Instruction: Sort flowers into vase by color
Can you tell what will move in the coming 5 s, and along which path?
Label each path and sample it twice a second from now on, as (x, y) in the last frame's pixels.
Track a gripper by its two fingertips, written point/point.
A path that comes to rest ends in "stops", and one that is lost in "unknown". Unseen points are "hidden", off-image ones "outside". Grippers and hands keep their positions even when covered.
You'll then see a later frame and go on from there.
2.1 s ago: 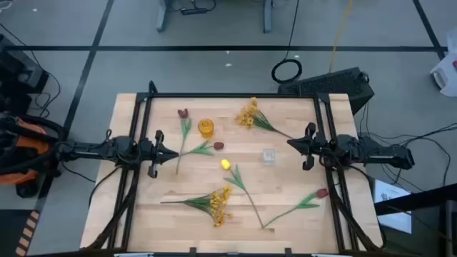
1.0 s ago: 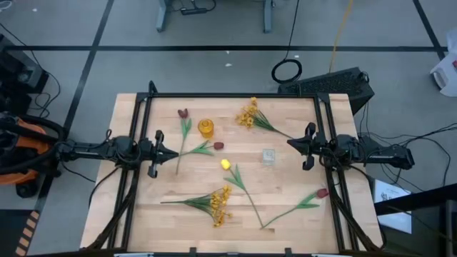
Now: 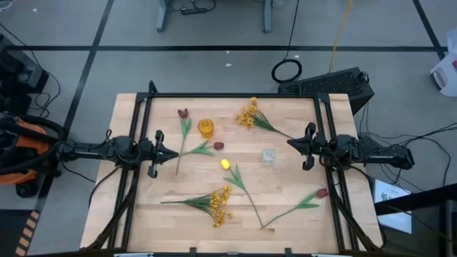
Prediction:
robot's left gripper: (179, 154)/(178, 156) (179, 154)/(178, 156) (179, 154)/(178, 156) (179, 154)/(178, 156) (179, 153)/(178, 154) (179, 153)/(178, 154) (179, 152)/(179, 153) (179, 152)/(179, 153) (176, 144)/(176, 145) (178, 133)/(178, 134) (187, 143)/(187, 144)
robot's right gripper: (287, 142)/(287, 142) (287, 142)/(287, 142) (287, 142)/(287, 142) (286, 143)/(286, 143) (290, 140)/(290, 140) (297, 124)/(297, 124) (278, 126)/(278, 126) (262, 146)/(262, 146) (257, 154)/(257, 154) (252, 161)/(252, 161) (251, 160)/(251, 160)

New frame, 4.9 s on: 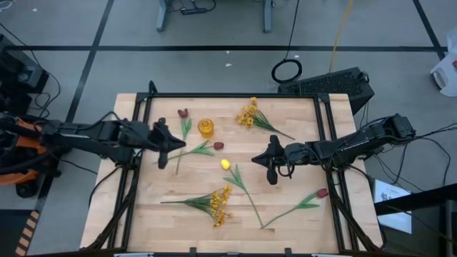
yellow flower bunch: (258, 119) (258, 119) (258, 119) (258, 119) (258, 119) (259, 119) (259, 119) (254, 114) (252, 111) (260, 117) (272, 132)
robot's left gripper: (186, 143)/(186, 145) (188, 138)/(188, 139) (190, 139)/(190, 140) (194, 140)/(194, 141) (194, 140)/(194, 141) (195, 141)/(195, 142) (196, 144)/(196, 146) (200, 143)/(201, 144) (200, 143)/(201, 144) (201, 145)/(201, 146) (202, 149)/(203, 151)
robot's right gripper: (251, 160)/(251, 160) (252, 148)/(252, 148) (262, 128)/(262, 127) (265, 125)/(269, 120) (257, 126)/(264, 117) (260, 128)/(265, 120) (261, 123)/(261, 123) (255, 117)/(255, 117) (254, 116)/(254, 116) (260, 123)/(260, 123) (278, 134)/(278, 134)

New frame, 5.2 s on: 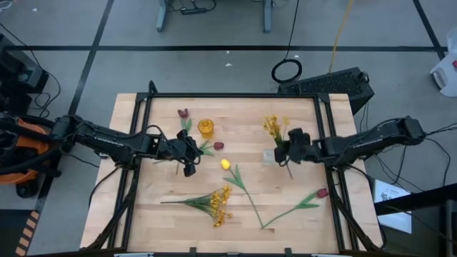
yellow flower bunch: (277, 140) (278, 147) (279, 152) stops
yellow flower bunch: (206, 204) (206, 204) (206, 205) (207, 207) (212, 204) (221, 188) (225, 184) (229, 188) (236, 188) (243, 180) (264, 163)
robot's left gripper: (203, 153)/(203, 154) (197, 185)/(197, 188) (194, 197)/(193, 209) (198, 201)/(197, 210) (204, 207)/(204, 209) (212, 187)/(212, 188) (216, 186)/(215, 187) (224, 192)/(223, 194) (230, 190)/(229, 192) (231, 185)/(229, 197) (228, 175)/(228, 191)
robot's right gripper: (277, 143)/(277, 143) (278, 152)/(280, 151) (276, 156)/(282, 155) (275, 157)/(281, 154) (264, 175)/(268, 167) (253, 189)/(257, 180) (240, 195)/(242, 184) (232, 197)/(232, 185) (225, 198)/(225, 185) (230, 184)/(230, 182) (259, 166)/(259, 166)

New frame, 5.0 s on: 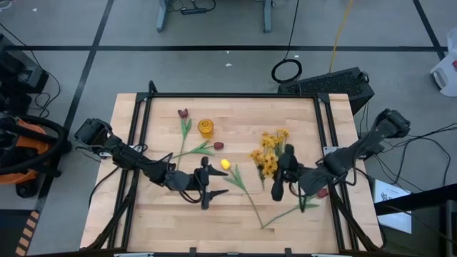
yellow flower bunch: (264, 163) (271, 159) (277, 154) stops
red tulip: (196, 151) (196, 151) (196, 151) (196, 151) (196, 151) (196, 151) (192, 152) (186, 148) (174, 135) (174, 140) (174, 140)
robot's left gripper: (228, 175)/(228, 191) (222, 172)/(224, 187) (192, 158)/(196, 171) (187, 148)/(191, 160) (188, 147)/(190, 155) (190, 150)/(190, 155) (188, 154)/(189, 155) (185, 155)/(185, 155) (173, 138)/(173, 138) (169, 142)/(171, 143) (172, 140)/(178, 142)
robot's right gripper: (259, 166)/(259, 166) (277, 156)/(278, 156) (283, 151)/(283, 151) (279, 151)/(282, 149) (277, 152)/(283, 148) (273, 155)/(280, 150) (273, 156)/(279, 150) (274, 162)/(280, 155) (273, 173)/(277, 166) (256, 196)/(260, 189) (244, 200)/(249, 195)

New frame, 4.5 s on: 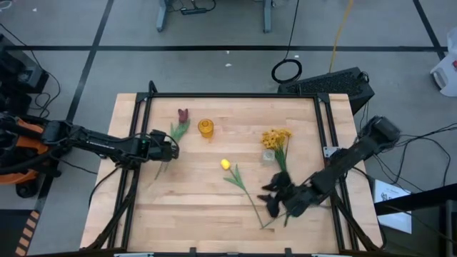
yellow tulip: (241, 186) (240, 186) (240, 186) (240, 186) (240, 186) (240, 186) (241, 186) (237, 183) (233, 181) (234, 177) (255, 167)
robot's left gripper: (169, 142)/(171, 143) (172, 140)/(178, 142) (177, 148)/(182, 152) (178, 154)/(182, 158) (182, 159)/(185, 164) (183, 161)/(186, 166) (183, 161)/(187, 166) (184, 161)/(187, 166) (184, 160)/(188, 165) (193, 158)/(195, 164) (194, 159)/(196, 166)
robot's right gripper: (256, 196)/(260, 189) (244, 200)/(249, 195) (243, 197)/(245, 195) (244, 197)/(244, 197) (244, 200)/(244, 200) (246, 194)/(247, 193) (245, 193)/(250, 189) (246, 192)/(246, 192) (237, 190)/(237, 190) (243, 180)/(244, 180) (275, 168)/(275, 168)

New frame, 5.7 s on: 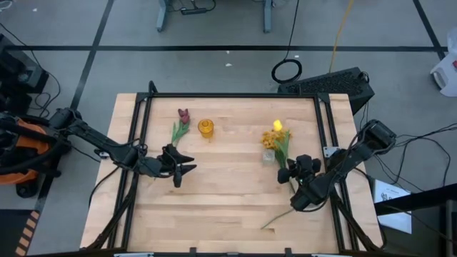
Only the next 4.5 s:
red tulip: (300, 206) (300, 206) (300, 206) (300, 206) (300, 206) (300, 206) (301, 209) (287, 213) (270, 208) (262, 199)
robot's left gripper: (194, 159)/(196, 166) (194, 159)/(196, 166) (194, 159)/(196, 166) (199, 163)/(201, 170) (210, 183)/(210, 190) (211, 186)/(211, 194) (210, 186)/(211, 194) (211, 188)/(211, 197) (215, 194)/(214, 204) (220, 180)/(219, 198)
robot's right gripper: (288, 159)/(288, 159) (288, 157)/(288, 157) (286, 161)/(292, 160) (279, 182)/(287, 179) (285, 216)/(288, 209) (291, 214)/(291, 208) (292, 213)/(292, 212) (278, 219)/(278, 219) (261, 207)/(261, 207) (256, 200)/(256, 200)

